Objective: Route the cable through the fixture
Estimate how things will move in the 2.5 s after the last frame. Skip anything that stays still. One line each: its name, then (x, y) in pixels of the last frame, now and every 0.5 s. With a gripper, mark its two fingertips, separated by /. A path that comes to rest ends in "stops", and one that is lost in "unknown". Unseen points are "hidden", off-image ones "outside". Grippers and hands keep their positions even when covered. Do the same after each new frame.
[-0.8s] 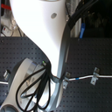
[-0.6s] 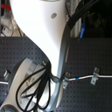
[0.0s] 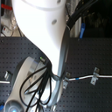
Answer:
white cable: (56, 96) (56, 94) (55, 92) (55, 90) (54, 89) (54, 89)
robot gripper: (46, 103)/(44, 105) (45, 96)/(43, 99) (42, 92)/(41, 94) (39, 89)/(37, 92) (36, 88)/(35, 91) (37, 89)/(35, 92)

